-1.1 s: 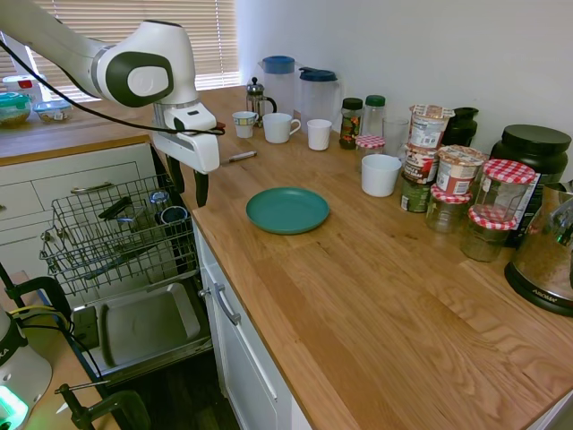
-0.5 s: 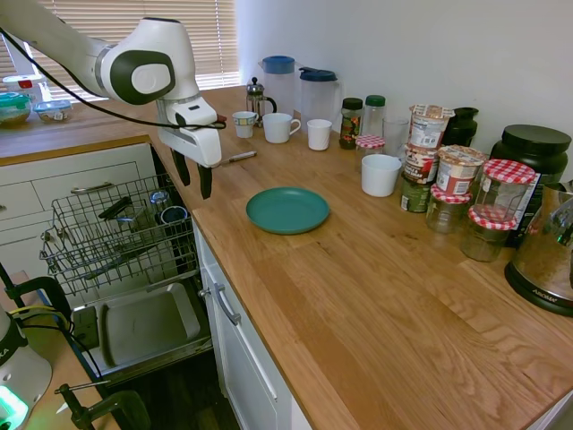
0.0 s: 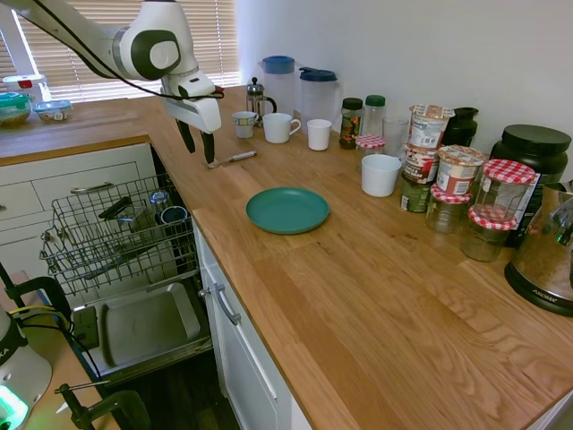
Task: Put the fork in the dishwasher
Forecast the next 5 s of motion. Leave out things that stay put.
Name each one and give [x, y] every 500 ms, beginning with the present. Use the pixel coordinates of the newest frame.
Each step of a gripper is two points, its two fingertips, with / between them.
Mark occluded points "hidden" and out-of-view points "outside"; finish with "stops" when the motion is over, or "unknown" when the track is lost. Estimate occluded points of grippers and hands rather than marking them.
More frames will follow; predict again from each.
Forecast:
silver fork with white handle: [231, 159] [231, 159] [231, 159] [231, 159] [231, 159] [231, 159] [231, 159] [231, 159] [232, 158] [225, 145] [182, 142]
robot gripper: [192, 152]/[210, 163] [209, 143]/[223, 153] [216, 146]/[229, 155] [221, 151]/[232, 160] [226, 155]/[236, 164] [228, 156]/[238, 165] [231, 157]/[239, 164] [234, 160]/[237, 162] [234, 158]/[236, 159] [226, 144]/[228, 146] [184, 140]/[186, 142]

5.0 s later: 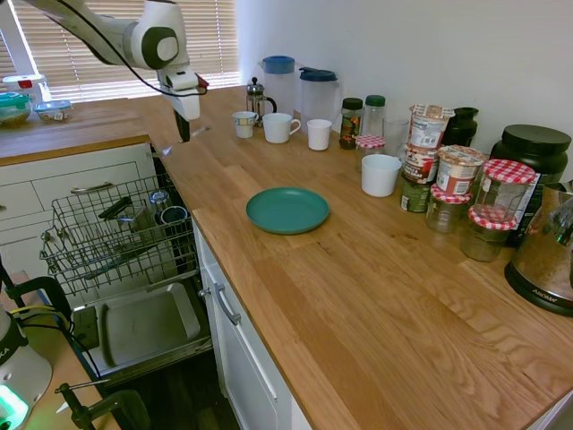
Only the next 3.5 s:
silver fork with white handle: [182, 142] [143, 158] [117, 171] [97, 203] [102, 228] [111, 239] [114, 245] [115, 248]
robot gripper: [184, 140]/[186, 142] [148, 155]/[150, 157] [121, 170]/[123, 172] [101, 201]/[102, 203] [107, 227]/[109, 228] [115, 238]/[117, 240] [119, 243]/[121, 247] [119, 245]/[123, 250]

